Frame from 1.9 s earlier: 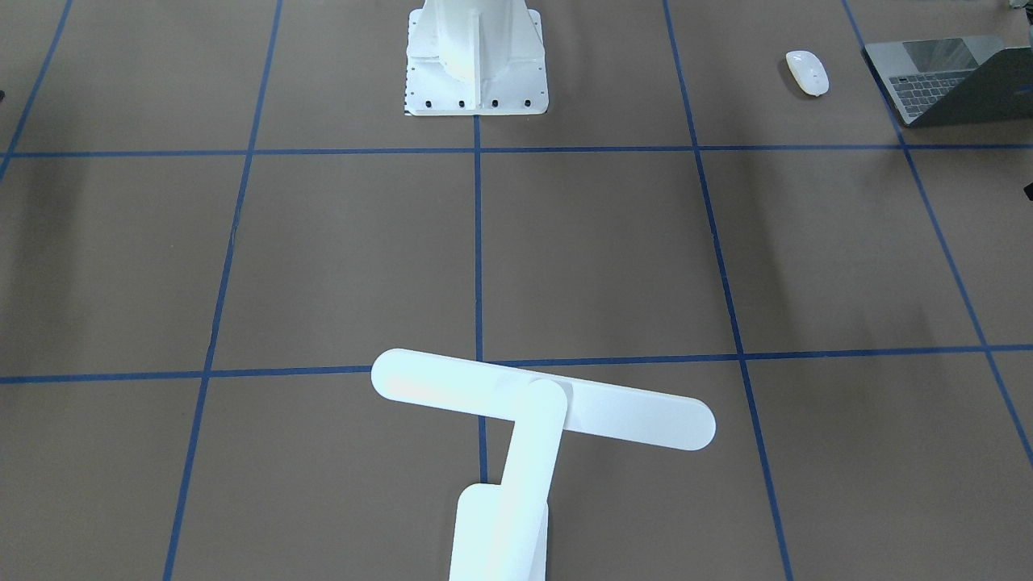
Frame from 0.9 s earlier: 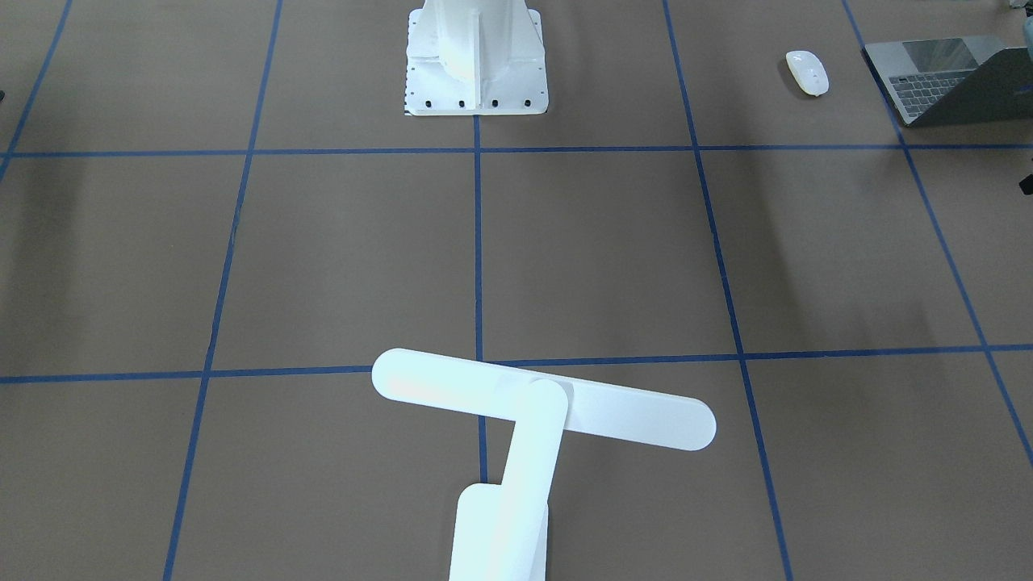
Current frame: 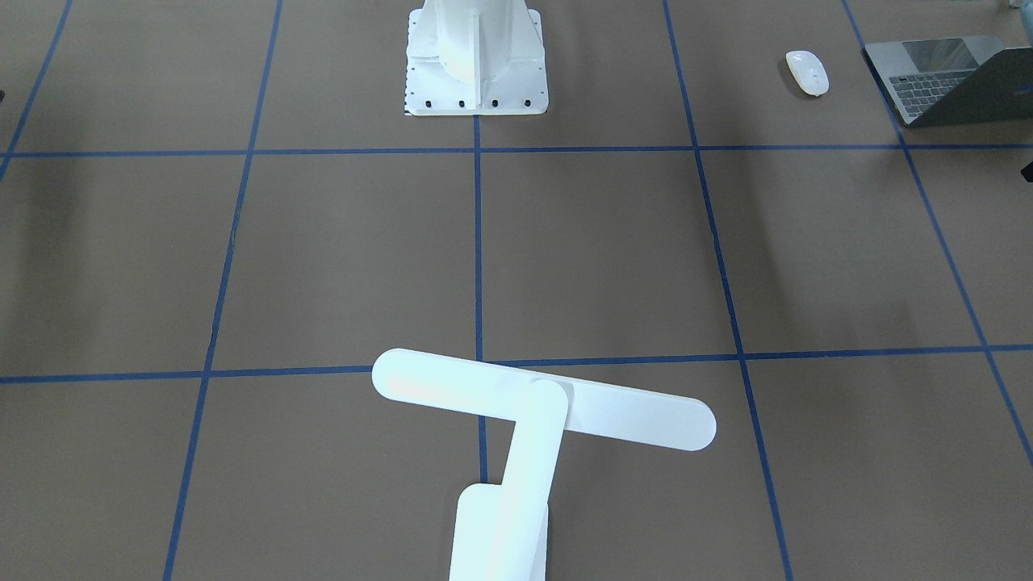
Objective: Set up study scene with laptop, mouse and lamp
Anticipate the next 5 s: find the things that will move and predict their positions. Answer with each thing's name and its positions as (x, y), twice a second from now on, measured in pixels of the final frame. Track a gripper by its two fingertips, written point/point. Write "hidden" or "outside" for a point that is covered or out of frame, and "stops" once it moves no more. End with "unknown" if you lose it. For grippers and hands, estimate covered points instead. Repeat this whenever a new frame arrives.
grey laptop: (959, 82) (959, 82) (959, 82) (959, 82) (959, 82) (959, 82) (959, 82) (959, 82) (959, 82) (971, 104) (985, 127)
robot's left gripper: outside/(1028, 166) outside outside outside outside outside outside outside outside outside outside

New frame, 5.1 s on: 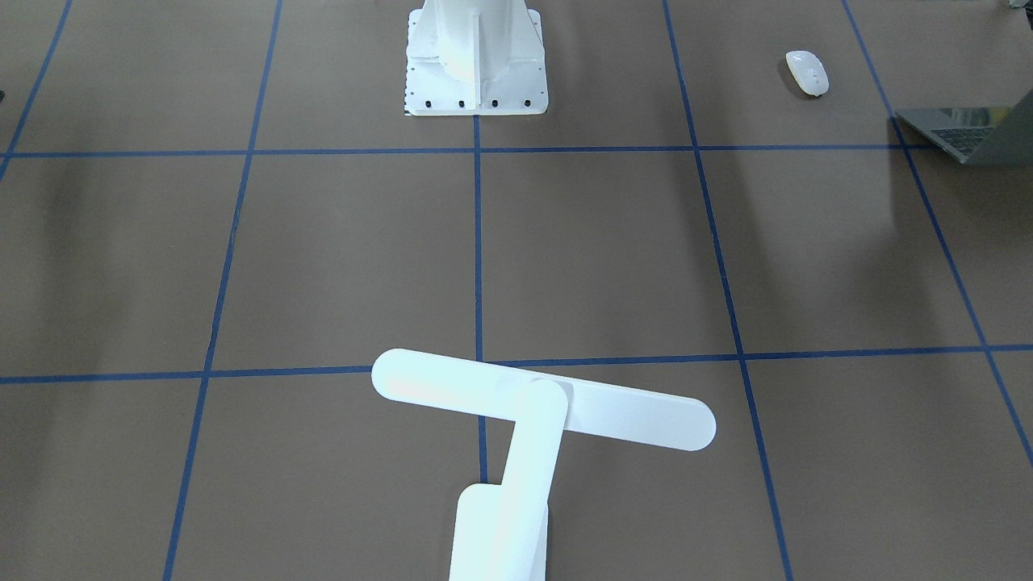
grey laptop: (988, 132) (994, 194) (870, 197) (736, 196) (616, 205) (544, 246) (534, 272) (533, 297) (531, 319) (529, 329) (528, 329)
robot's left gripper: outside outside outside (830, 197)/(831, 201) (620, 179)/(620, 182) (544, 226)/(544, 229) (522, 275)/(522, 279) (525, 315)/(524, 318) (537, 346)/(537, 349) (538, 360)/(538, 363) (543, 352)/(543, 379)
robot's right gripper: outside outside (0, 244)/outside (10, 249)/outside stops

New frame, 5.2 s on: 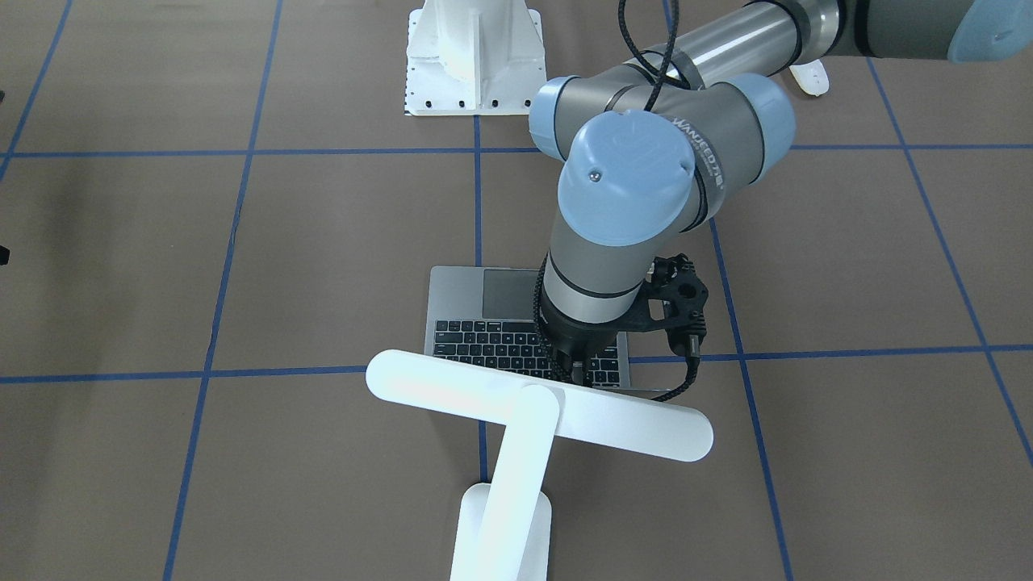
robot's left gripper: (557, 352)/(558, 395) (618, 319)/(620, 359) (689, 244)/(685, 278) (770, 182)/(743, 213) (919, 159)/(864, 169) (1030, 157)/(968, 152) (1028, 154)/(970, 145) (1027, 143)/(969, 133) (1029, 136)/(970, 127) stops
robot's right gripper: (5, 258)/outside (6, 262)/outside (7, 262)/outside (2, 249)/outside outside outside outside outside outside outside outside

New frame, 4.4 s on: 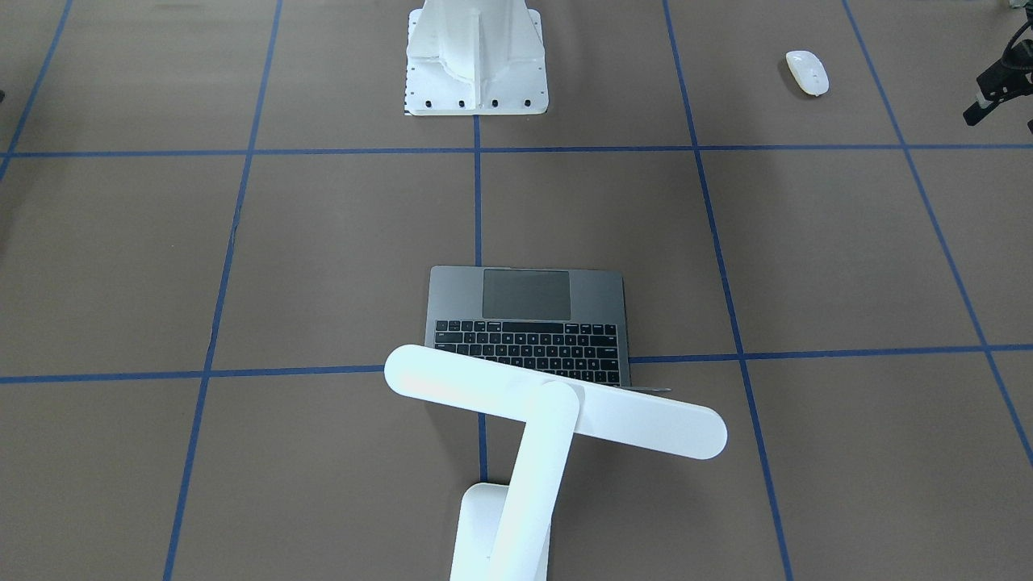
robot's right gripper: outside outside outside outside outside outside outside outside outside outside (21, 203)/(21, 203)

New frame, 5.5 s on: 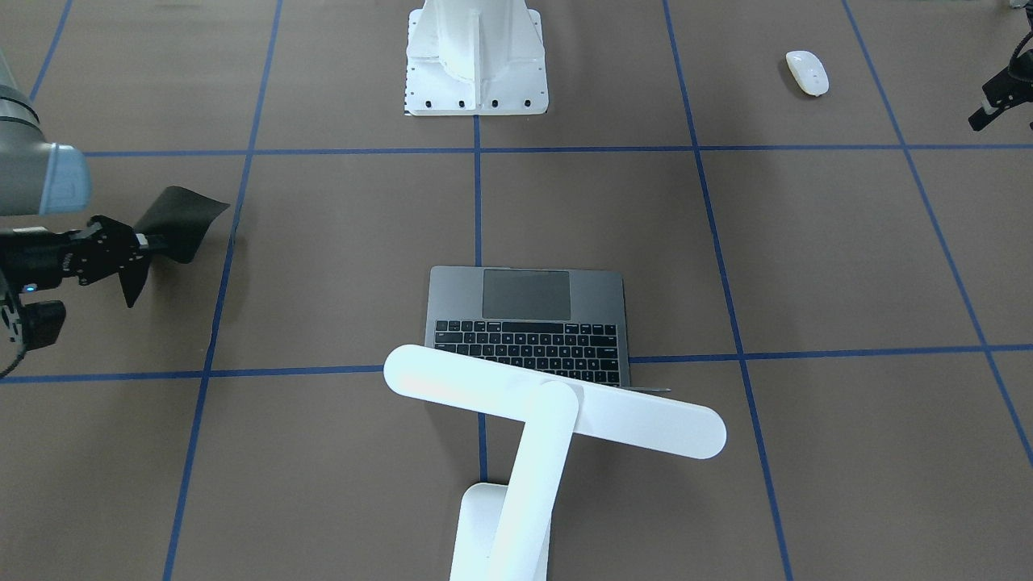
black mouse pad: (168, 234) (238, 261) (272, 272) (302, 281) (333, 290) stops
robot's right gripper: (165, 243)/(165, 243) (248, 275)/(248, 275) (303, 297)/(303, 298) (341, 302)/(341, 302) (364, 311)/(356, 323) (388, 326)/(374, 346) (386, 335)/(370, 354) (308, 322)/(287, 333) (204, 300)/(171, 298) (65, 280)/(16, 291) outside

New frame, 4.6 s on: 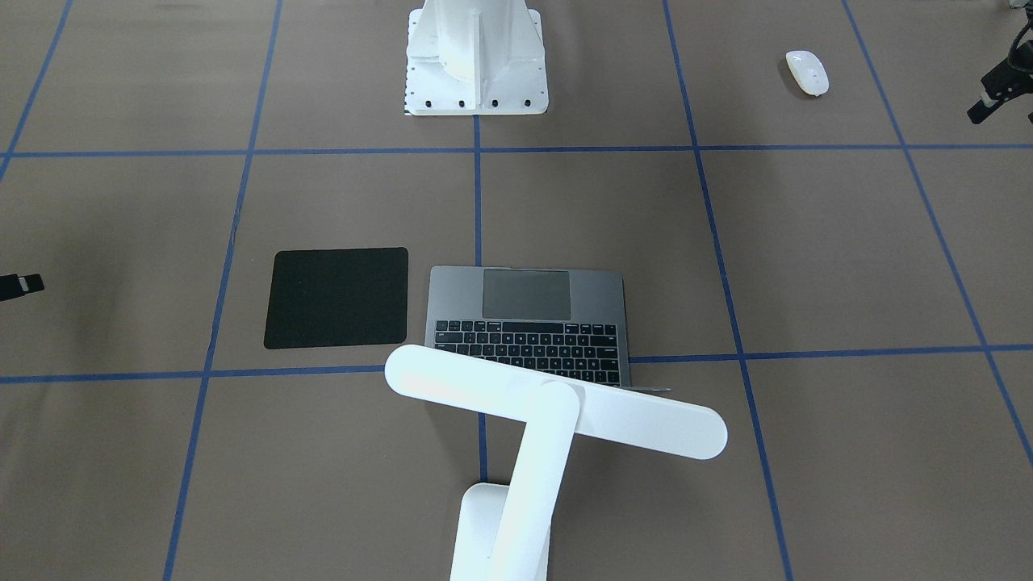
robot's left gripper: (1031, 124)/(974, 120) (1022, 114)/(969, 110) (948, 113)/(901, 116) (890, 108)/(847, 115) (852, 92)/(811, 102) (827, 76)/(787, 87) (828, 67)/(787, 78) stops
robot's right gripper: (44, 281)/outside outside outside outside outside outside outside stops

